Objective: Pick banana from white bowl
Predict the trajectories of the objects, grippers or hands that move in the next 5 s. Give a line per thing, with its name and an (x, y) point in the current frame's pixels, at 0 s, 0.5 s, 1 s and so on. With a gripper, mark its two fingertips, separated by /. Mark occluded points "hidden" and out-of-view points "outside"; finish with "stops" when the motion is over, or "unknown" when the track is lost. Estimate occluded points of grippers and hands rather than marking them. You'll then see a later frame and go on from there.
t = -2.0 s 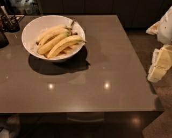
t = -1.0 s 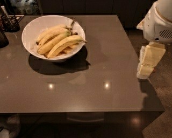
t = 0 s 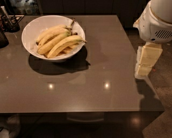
robot gripper: (140, 78)/(134, 26) (127, 72)/(120, 24) (113, 67)/(105, 22) (109, 65)/(100, 22) (96, 58)/(88, 22) (88, 57)/(79, 24) (82, 55)/(72, 26) (79, 52)/(69, 26) (75, 50)/(66, 26) (71, 48)/(63, 27) (69, 46)/(60, 27)

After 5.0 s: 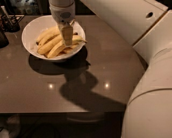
robot gripper: (69, 46)/(60, 27) (68, 49)/(60, 31) (67, 51)/(59, 33) (66, 53)/(59, 35) (66, 53)/(59, 35) (66, 53)/(59, 36) (66, 53)/(59, 36) (66, 54)/(59, 37) (65, 53)/(60, 38) (64, 52)/(60, 40) (64, 50)/(61, 42)

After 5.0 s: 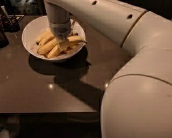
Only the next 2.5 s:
yellow banana: (66, 44) (66, 45) (66, 45) (66, 40) (67, 35) (67, 32)
robot gripper: (64, 50)/(61, 42) (64, 50)/(61, 42) (63, 50)/(61, 42) (63, 44)/(61, 36) (64, 39)/(61, 30) (64, 35)/(61, 26)

